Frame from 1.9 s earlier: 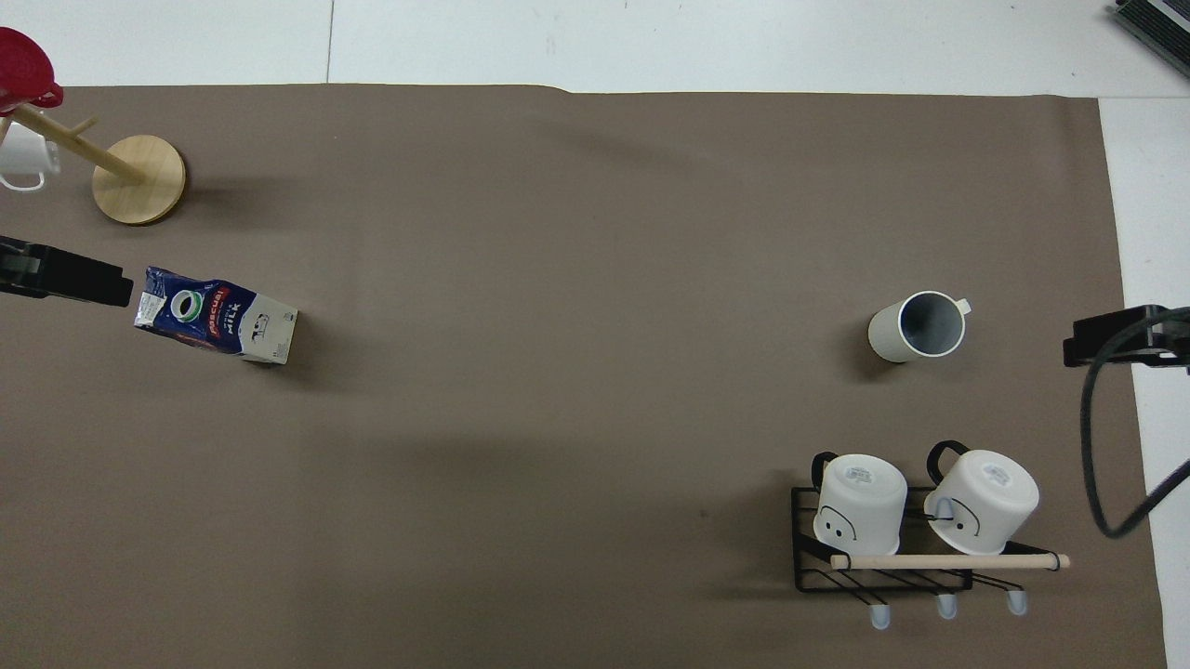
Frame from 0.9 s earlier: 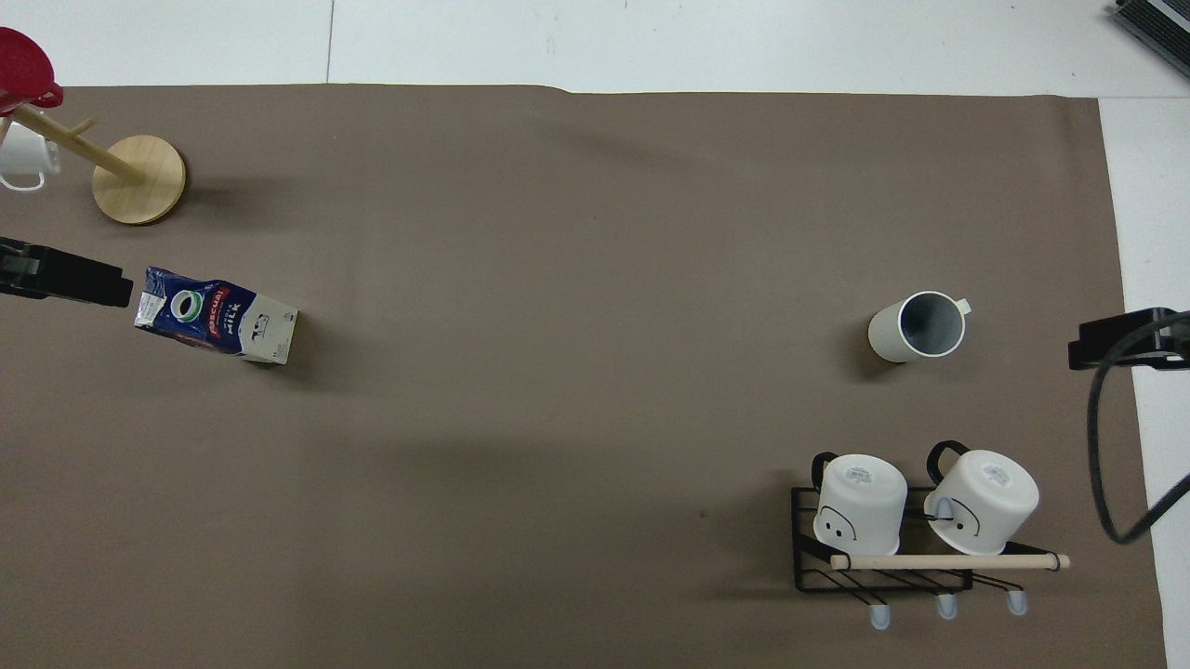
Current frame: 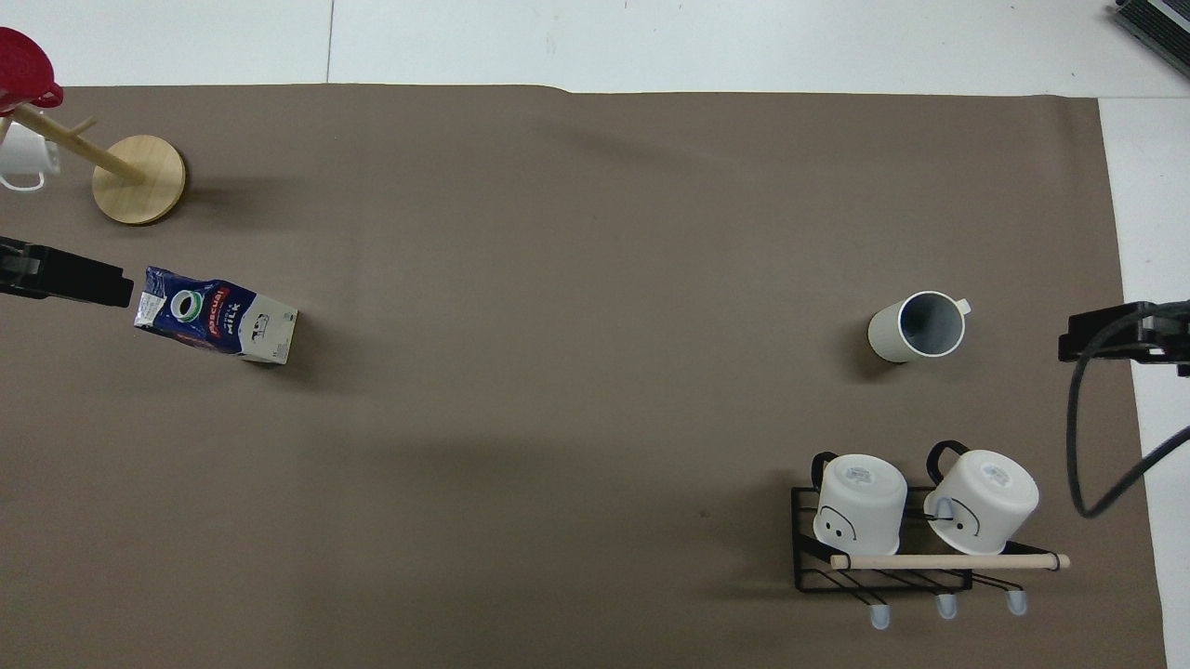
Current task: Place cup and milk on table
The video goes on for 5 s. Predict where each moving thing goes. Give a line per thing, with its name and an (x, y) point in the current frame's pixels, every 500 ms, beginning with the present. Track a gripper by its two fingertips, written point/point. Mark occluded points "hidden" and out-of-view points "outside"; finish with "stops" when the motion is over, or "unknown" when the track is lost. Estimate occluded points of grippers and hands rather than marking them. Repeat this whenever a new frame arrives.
white cup with grey interior: (919, 327) (919, 327) (919, 327) (919, 327) (919, 327) (920, 331) (919, 331) (862, 325) (789, 331) hidden hidden
robot's right gripper: (1183, 362)/(1071, 348) (1086, 347)/(991, 337) (980, 325)/(903, 320) (949, 336)/(878, 331) (927, 343)/(864, 338) (897, 342)/(886, 341) (891, 346)/(888, 347) (847, 338)/(844, 340) (754, 349)/(751, 351) (674, 372)/(671, 374) (615, 391)/(612, 394)

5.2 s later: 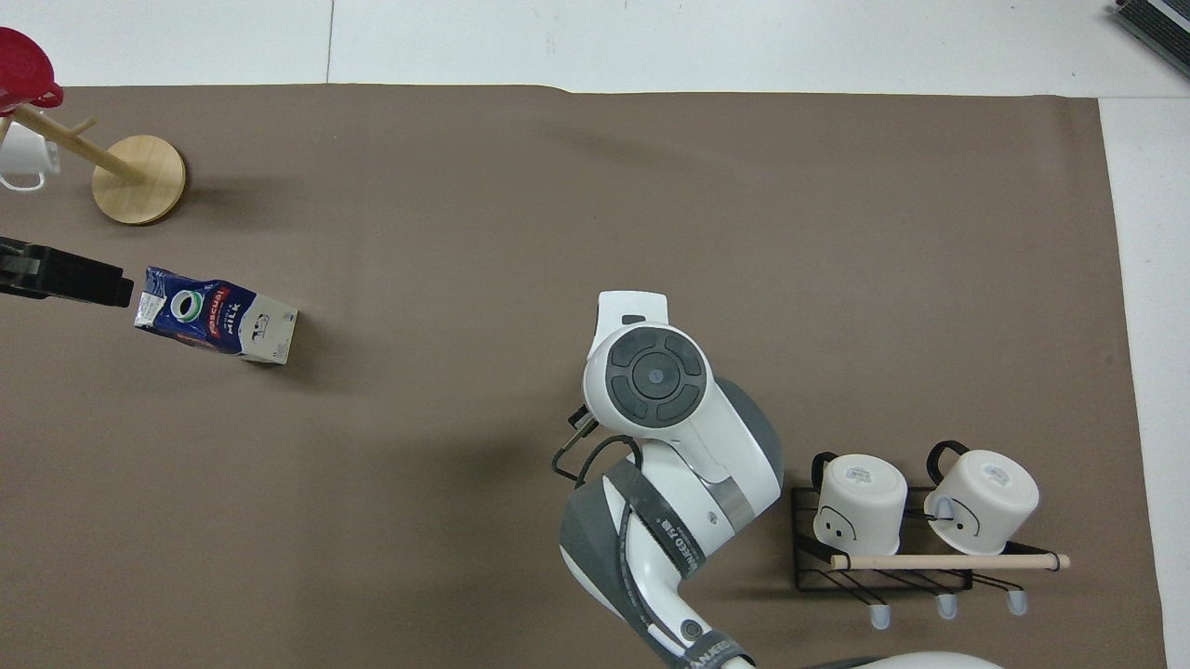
blue and white milk carton: (216, 316) (216, 316) (216, 316) (216, 316) (216, 316) (216, 316) (216, 316) (216, 316) (229, 300) (381, 309) (495, 327)
robot's left gripper: (117, 290)/outside (117, 290)/outside (112, 269)/outside (116, 261)/outside (156, 247)/(54, 234) (185, 267)/(97, 256) (213, 296)/(131, 285) (206, 298)/(154, 291) (212, 281)/(171, 274) (374, 288)/(332, 285) (500, 307)/(460, 307)
robot's right gripper: (614, 389)/(611, 392) (602, 398)/(599, 400) (604, 397)/(601, 399) (600, 396)/(598, 399) (611, 375)/(571, 414) (661, 369)/(598, 418) (817, 341)/(738, 372) (958, 322)/(873, 332) (1044, 306)/(951, 300) (1145, 316)/(1038, 302) outside/(1106, 327)

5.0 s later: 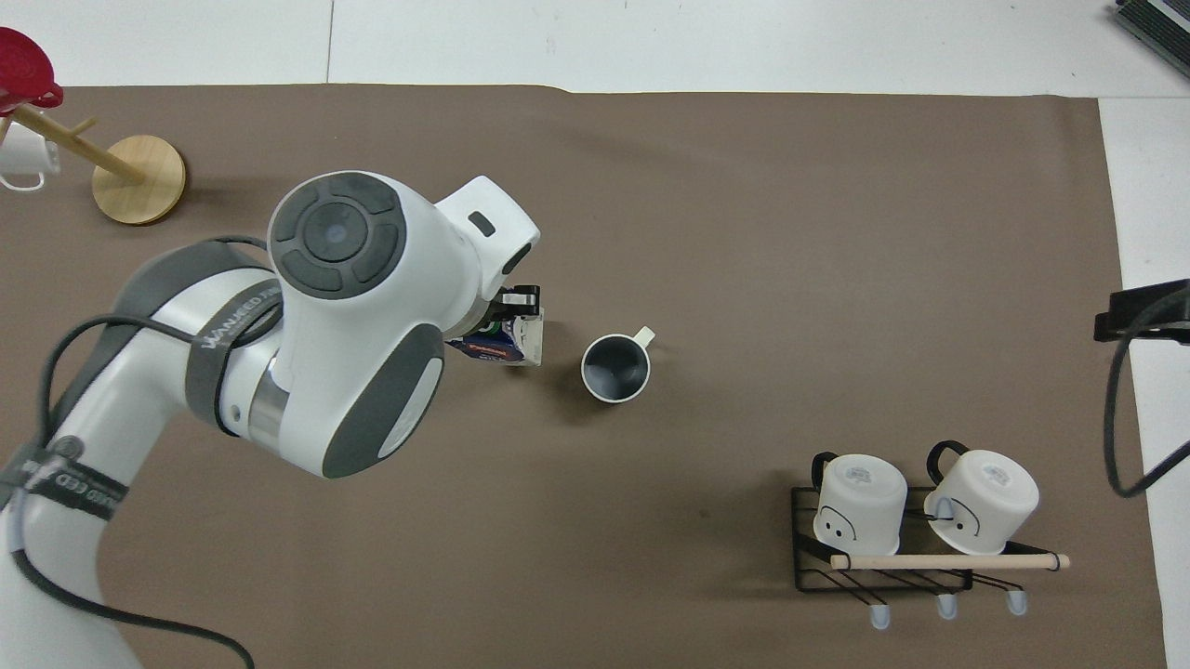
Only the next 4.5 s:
blue and white milk carton: (495, 327) (509, 332) (523, 344) stops
robot's left gripper: (495, 307)/(455, 307) (529, 317)/(491, 317) (541, 328)/(477, 327) (514, 307)/(428, 309) (371, 300)/(273, 298) (180, 276)/(64, 268) (127, 299)/(2, 291) (116, 302)/outside stops
robot's right gripper: outside/(1107, 326) outside/(1092, 330) outside/(1088, 325) outside/(1097, 341) outside/(1096, 345) outside/(1100, 365) outside/(1110, 365) outside/(1111, 365) outside/(1098, 358) outside/(1099, 358)

